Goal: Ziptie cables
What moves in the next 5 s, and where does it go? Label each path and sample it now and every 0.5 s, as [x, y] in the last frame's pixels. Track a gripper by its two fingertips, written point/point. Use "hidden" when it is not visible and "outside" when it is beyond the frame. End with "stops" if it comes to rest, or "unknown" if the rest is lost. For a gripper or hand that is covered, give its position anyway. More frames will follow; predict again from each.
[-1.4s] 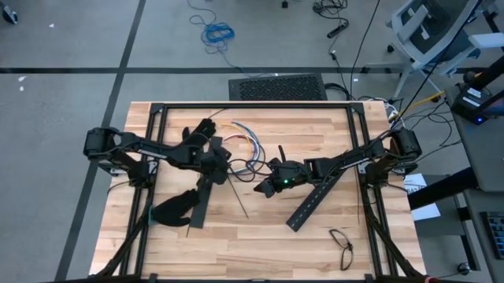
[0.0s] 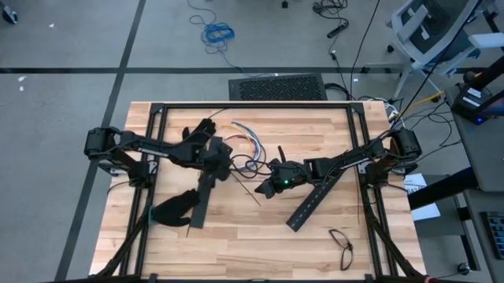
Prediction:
long black zip tie: [244, 187] [251, 186] [259, 185] [259, 187] [257, 189] [257, 189] [260, 190] [261, 191] [260, 192] [260, 187] [256, 187]
robot's left gripper: [226, 168]/[226, 168] [226, 171]/[226, 171] [238, 170]/[238, 170] [237, 170]/[237, 170] [240, 168]/[240, 168] [240, 167]/[240, 167] [243, 166]/[243, 166] [244, 164]/[244, 164] [239, 164]/[239, 164] stops
robot's right gripper: [255, 190]/[257, 189] [255, 184]/[258, 183] [248, 179]/[252, 179] [248, 180]/[251, 180] [248, 181]/[251, 181] [251, 182]/[254, 181] [250, 181]/[252, 180] [250, 183]/[250, 183] stops

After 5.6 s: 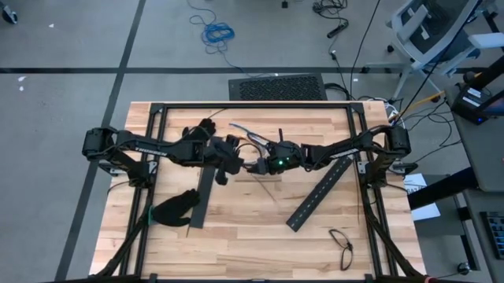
multicolored cable bundle: [254, 149] [254, 149] [254, 150] [254, 150] [254, 150] [254, 150] [252, 151] [250, 152] [249, 153] [248, 154] [247, 160]
long black zip tie: [261, 184] [265, 185] [266, 189] [267, 186] [268, 183] [267, 182] [267, 179] [261, 178] [251, 186] [255, 189] [255, 203]
robot's left gripper: [243, 159]/[243, 159] [244, 158]/[244, 158] [246, 162]/[246, 162] [247, 160]/[247, 160] [247, 159]/[247, 159] [244, 157]/[244, 157] [238, 164]/[238, 164] [232, 167]/[232, 167] [232, 163]/[232, 163] [235, 175]/[234, 176] [236, 177]/[234, 187]
robot's right gripper: [248, 171]/[252, 171] [247, 171]/[251, 171] [247, 168]/[251, 169] [247, 169]/[250, 169] [248, 170]/[249, 170] [248, 170]/[248, 170] [245, 173]/[245, 173] [245, 175]/[245, 175] [250, 184]/[254, 183] [252, 190]/[260, 187] [261, 196]/[270, 190]

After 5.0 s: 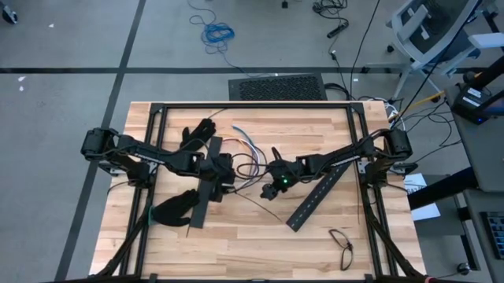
multicolored cable bundle: [247, 160] [246, 162] [246, 163] [246, 163] [246, 163] [244, 157] [241, 150] [239, 144] [231, 102] [205, 79] [193, 105]
long black zip tie: [255, 203] [251, 211] [250, 213] [250, 213] [250, 213] [245, 197] [240, 177] [235, 157] [224, 111] [175, 89] [187, 120]
robot's left gripper: [236, 177]/[234, 187] [233, 171]/[232, 182] [214, 179]/[213, 189] [221, 186]/[219, 198] [224, 192]/[224, 204] [226, 190]/[226, 192] [209, 175]/[209, 177] [217, 137]/[216, 138] [203, 76]/[203, 78] [164, 57]/[166, 59] [176, 124]/[177, 125]
robot's right gripper: [261, 196]/[270, 190] [267, 194]/[275, 188] [269, 198]/[279, 194] [269, 198]/[280, 194] [269, 198]/[280, 194] [269, 198]/[280, 193] [274, 166]/[286, 163] [286, 143]/[298, 141] [318, 112]/[331, 113] [306, 112]/[318, 113] [303, 113]/[314, 114]

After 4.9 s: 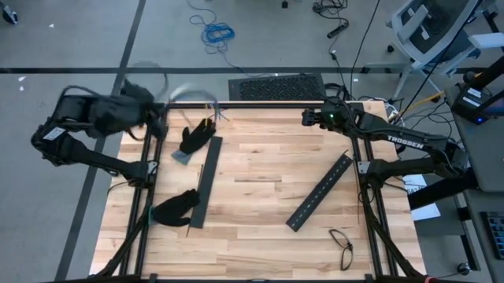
multicolored cable bundle: [194, 97] [192, 135] [198, 151] [208, 154] [218, 156] [228, 159] stops
long black zip tie: [181, 113] [209, 146] [219, 162] [220, 167] [230, 171] [239, 174] stops
robot's left gripper: [171, 108]/[172, 109] [179, 153]/[180, 154] [172, 138]/[174, 138] [222, 152]/[222, 153] [253, 167]/[254, 172] [270, 170]/[273, 181] [257, 147]/[255, 162] [221, 90]/[225, 105] [209, 65]/[215, 80] [206, 56]/[213, 71] [203, 55]/[210, 70]
robot's right gripper: [303, 113]/[314, 114] [302, 115]/[314, 115] [301, 115]/[312, 115] [297, 116]/[308, 116] [296, 116]/[307, 116] [294, 118]/[305, 117] [311, 128]/[323, 124] [275, 171]/[287, 171] [255, 182]/[270, 183] [263, 183]/[272, 186] [272, 183]/[274, 182]

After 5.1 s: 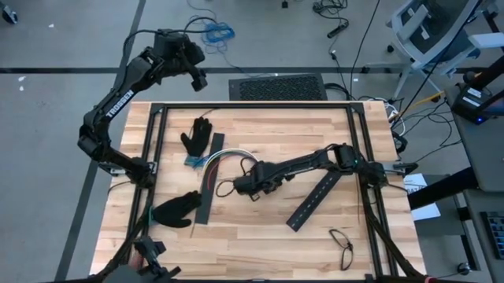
multicolored cable bundle: [226, 159] [215, 156] stops
long black zip tie: [239, 174] [231, 172] stops
black glove with gray cuff: [197, 141] [184, 144] [176, 146] stops
robot's left gripper: [200, 54]/[208, 69] [197, 70]/[204, 83] [204, 99]/[210, 109] [206, 99]/[212, 110] [202, 107]/[207, 119] [194, 105]/[201, 116] stops
robot's right gripper: [272, 182]/[273, 181] [261, 161]/[261, 160] [260, 149]/[260, 148] [262, 157]/[264, 151] [247, 144]/[249, 141] [266, 152]/[268, 151] [257, 155]/[259, 151] [254, 154]/[256, 150] stops

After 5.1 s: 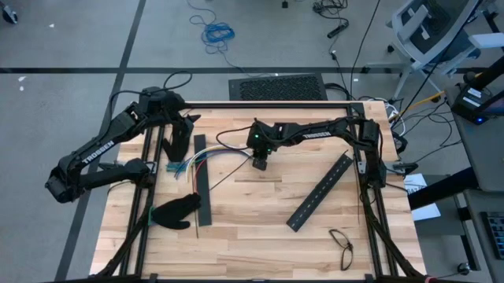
long black zip tie: [231, 173] [231, 174] [231, 174] [230, 170] [226, 158] [225, 159] [225, 160] [227, 153] [228, 146] [225, 155] [226, 160]
robot's left gripper: [191, 106]/[199, 116] [191, 106]/[199, 116] [191, 106]/[199, 116] [191, 106]/[199, 116] [193, 110]/[201, 120] [199, 113]/[207, 121] [225, 121]/[227, 129] [237, 147]/[237, 155] [227, 134]/[229, 142] [209, 94]/[215, 102] [227, 134]/[229, 143]
robot's right gripper: [252, 155]/[253, 151] [252, 157]/[253, 152] [252, 156]/[253, 152] [252, 156]/[252, 154] [250, 154]/[250, 154] [250, 149]/[250, 149] [244, 149]/[244, 149] stops

